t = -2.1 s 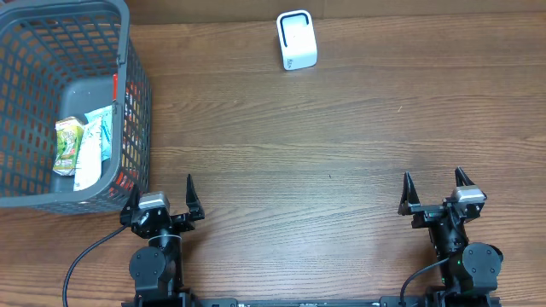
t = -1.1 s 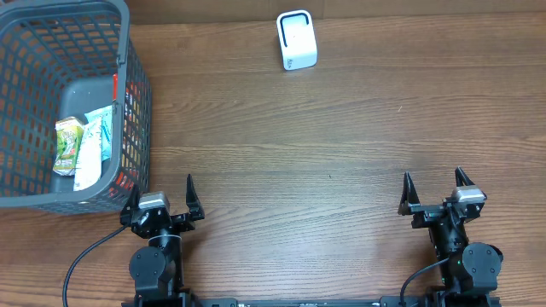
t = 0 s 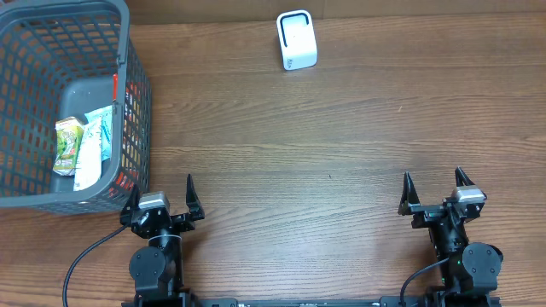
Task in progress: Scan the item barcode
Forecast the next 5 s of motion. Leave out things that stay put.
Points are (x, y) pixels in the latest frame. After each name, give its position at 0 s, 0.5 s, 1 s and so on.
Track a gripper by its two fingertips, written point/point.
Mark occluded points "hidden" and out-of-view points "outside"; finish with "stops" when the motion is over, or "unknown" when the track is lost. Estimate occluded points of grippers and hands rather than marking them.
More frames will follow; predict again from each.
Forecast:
orange spaghetti packet: (126, 135) (126, 135) (126, 135) (126, 135) (126, 135) (126, 135) (126, 135) (126, 135) (126, 135) (125, 134) (108, 116)
robot's left gripper: (138, 187)/(183, 178) (167, 180)/(207, 180) (181, 171)/(225, 204) (145, 160)/(197, 160) (10, 81)/(79, 53) outside/(40, 108) (65, 147)/(100, 125) (99, 148)/(125, 132) (109, 141)/(133, 131) (125, 146)/(132, 142) (116, 133)/(117, 133)

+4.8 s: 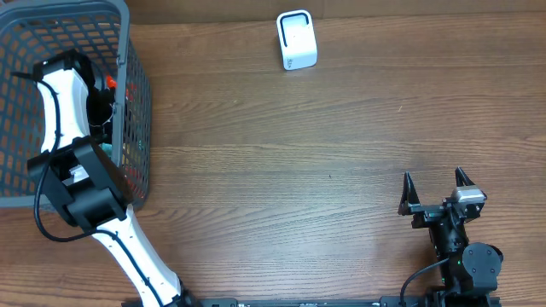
orange spaghetti packet: (124, 134) (91, 95) (156, 86) (237, 81) (317, 77) (322, 96) (327, 115) (330, 127) stops
robot's left gripper: (127, 143)/(128, 143) (91, 100)/(91, 100) (10, 82)/(11, 82) (226, 68)/(226, 68) (316, 82)/(316, 82) (336, 116)/(336, 116) (333, 126)/(349, 120) (296, 66)/(316, 58) (24, 37)/(66, 10) outside/(22, 100) (36, 151)/(70, 131)

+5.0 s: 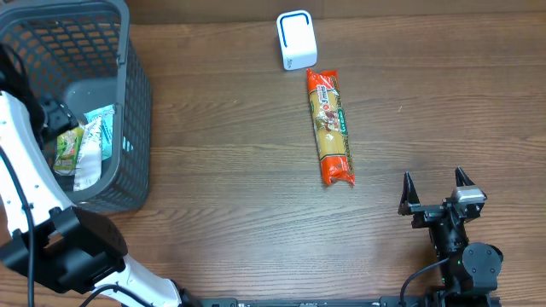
white tube with gold cap: (89, 156) (89, 156) (89, 156) (88, 156) (41, 99) (127, 38) (253, 70) (300, 127) (301, 129) stops
robot's left gripper: (36, 151)/(70, 131) (65, 168)/(101, 154) (83, 174)/(107, 164) (104, 171)/(105, 171) (47, 115)/(48, 114) (114, 15)/(115, 15) (252, 84)/(253, 84) (304, 136)/(305, 136) (300, 135)/(305, 135) (296, 124)/(305, 124) (186, 43)/(209, 39)

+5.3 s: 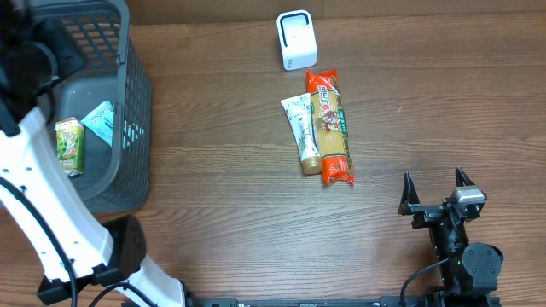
robot's left gripper: (39, 67)/(67, 47) (47, 110)/(71, 85) (88, 133)/(109, 113) (94, 133)/(114, 114) (105, 145)/(122, 131) (82, 132)/(104, 116) (92, 152)/(98, 147) (96, 171)/(96, 171) (94, 176)/(94, 176) (108, 186)/(108, 186) (68, 123)/(71, 120)

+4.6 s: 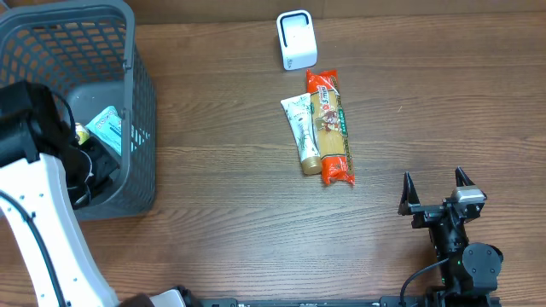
teal wipes packet: (116, 130) (116, 130) (116, 130) (116, 131) (113, 131) (78, 74) (176, 89) (267, 127) (276, 145) (274, 152) (274, 152)
robot's left gripper: (107, 186)/(107, 186) (61, 122)/(81, 104) (86, 136)/(117, 107) (101, 145)/(124, 124) (116, 139)/(117, 138) (86, 105)/(88, 103) (194, 79)/(196, 79) (273, 140)/(274, 140) (260, 143)/(293, 140) (235, 100)/(235, 100) (253, 156)/(253, 156)

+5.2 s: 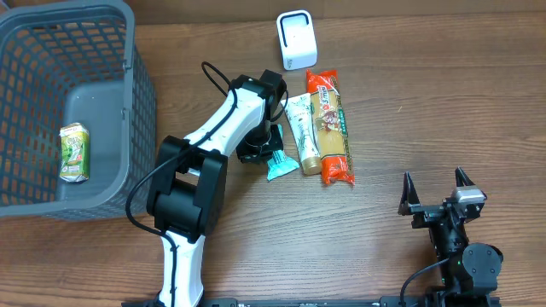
green and yellow pouch: (74, 152) (74, 152) (74, 152) hidden (74, 152) hidden hidden hidden (90, 151) stops
robot's left gripper: (258, 162)/(258, 162) (269, 149)/(269, 149) (220, 70)/(224, 68) (54, 57)/(91, 37) (51, 120)/(88, 103) (70, 154)/(101, 144) (72, 165)/(95, 158) (82, 164)/(83, 164) (48, 63)/(48, 63) (49, 117)/(86, 85) (82, 150)/(111, 122)

